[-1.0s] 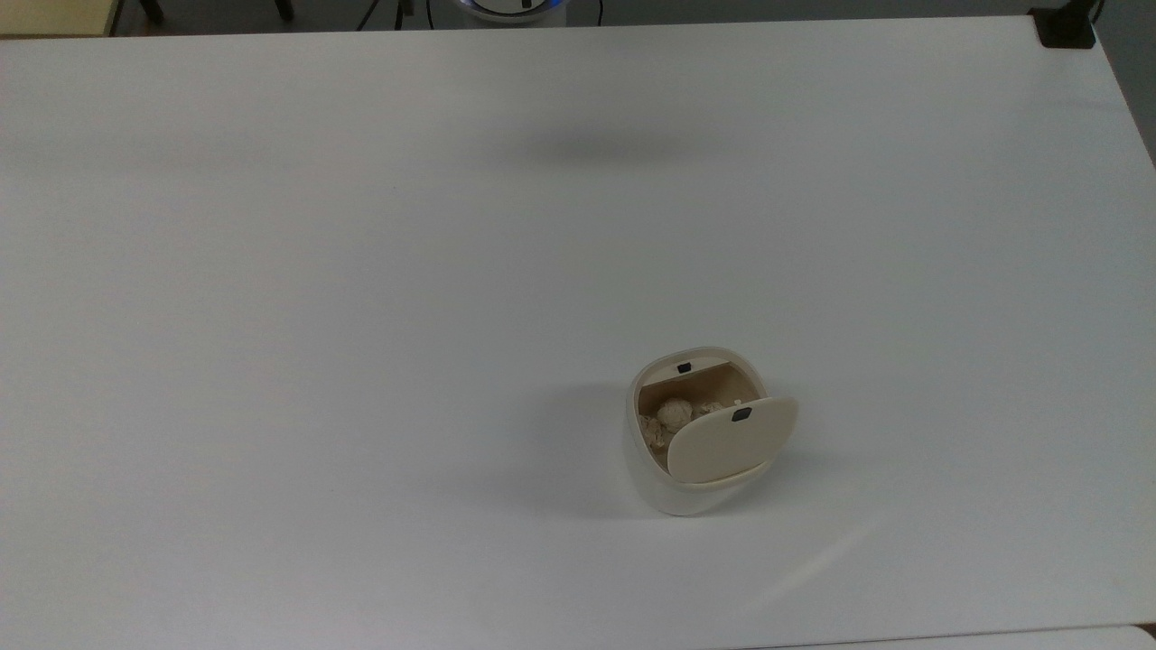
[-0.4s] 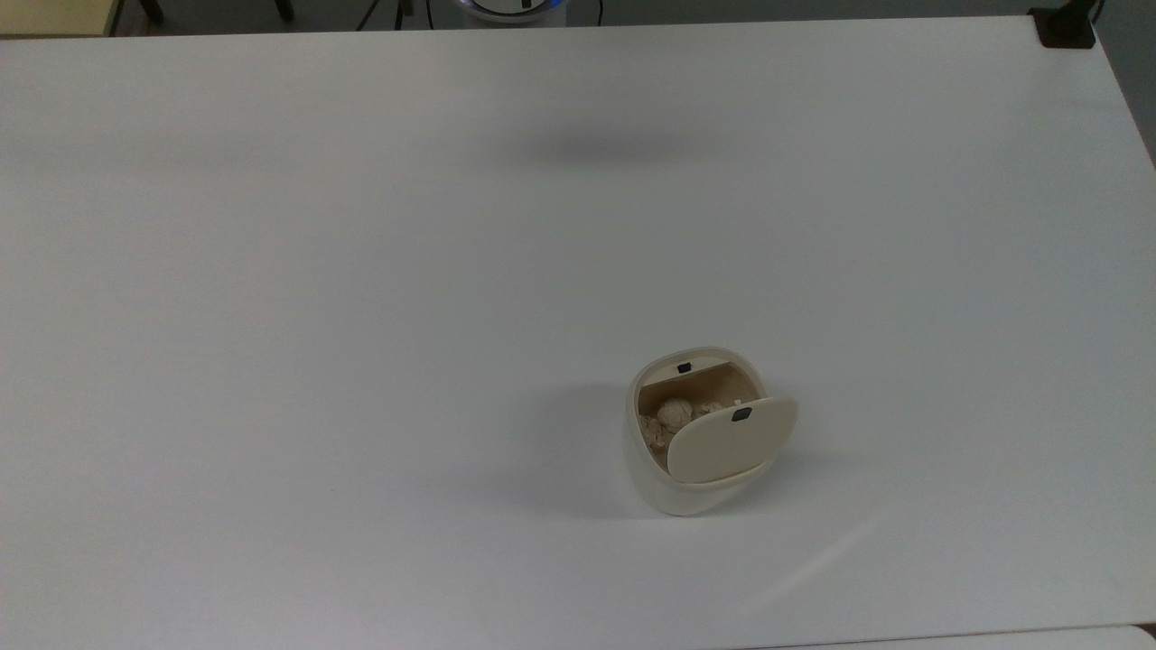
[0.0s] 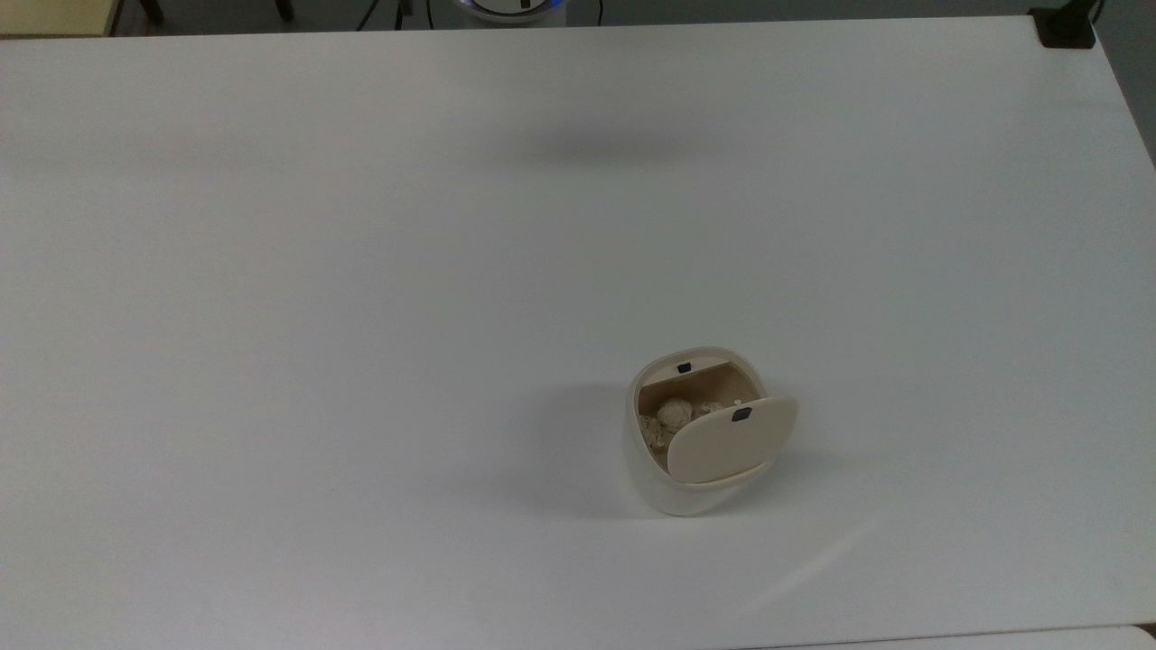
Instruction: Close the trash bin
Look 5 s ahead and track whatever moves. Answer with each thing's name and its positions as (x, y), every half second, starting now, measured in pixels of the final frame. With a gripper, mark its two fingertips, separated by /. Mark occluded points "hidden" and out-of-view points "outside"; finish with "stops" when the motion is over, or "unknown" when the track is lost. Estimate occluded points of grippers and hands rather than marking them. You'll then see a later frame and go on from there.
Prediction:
gripper: (417, 13)/(522, 7) (416, 13)/(521, 7) (415, 13)/(521, 7) (399, 8)/outside (436, 22)/(496, 20) (538, 139)/(539, 139) (635, 269)/(635, 269) (701, 382)/(702, 382) (728, 429)/(729, 429) (759, 436)/(760, 436) (755, 430)/(756, 430)

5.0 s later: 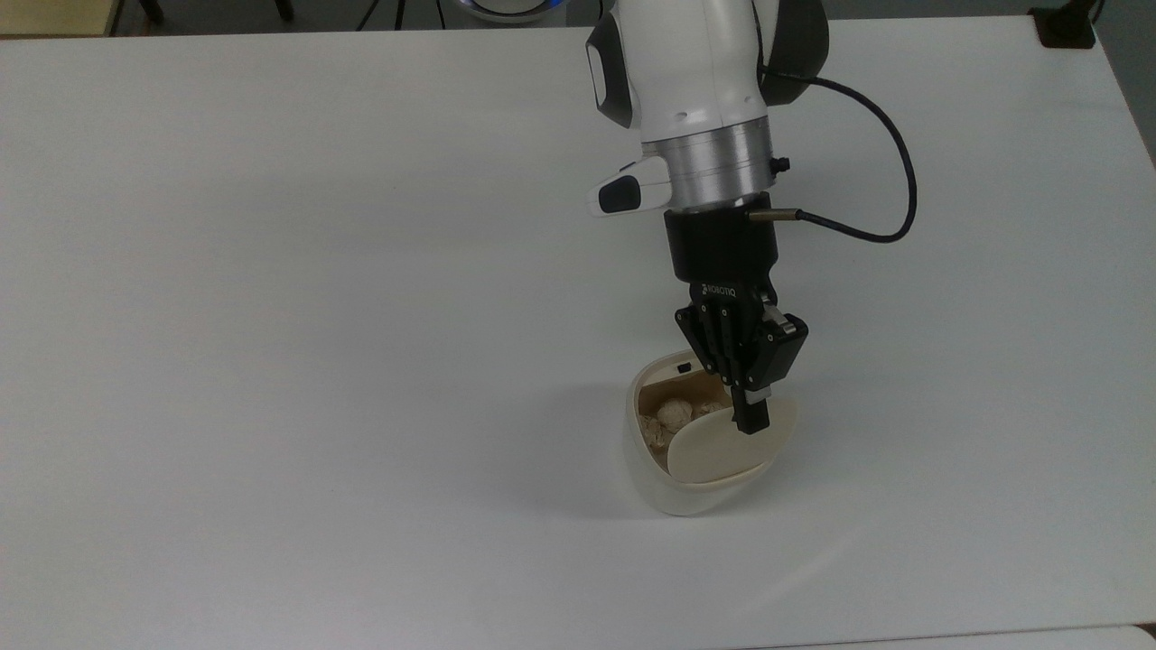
beige trash bin lid: (732, 441) (726, 428) (718, 419) (709, 413) stops
gripper: (754, 428)/(755, 428) (736, 403)/(737, 403) (713, 393)/(714, 393) (686, 374)/(687, 375) (679, 368)/(679, 368) (676, 371)/(677, 371) (677, 371)/(678, 371) (647, 243)/(648, 243) (520, 44)/(521, 44) (454, 19)/(454, 19) (395, 18)/(468, 19)

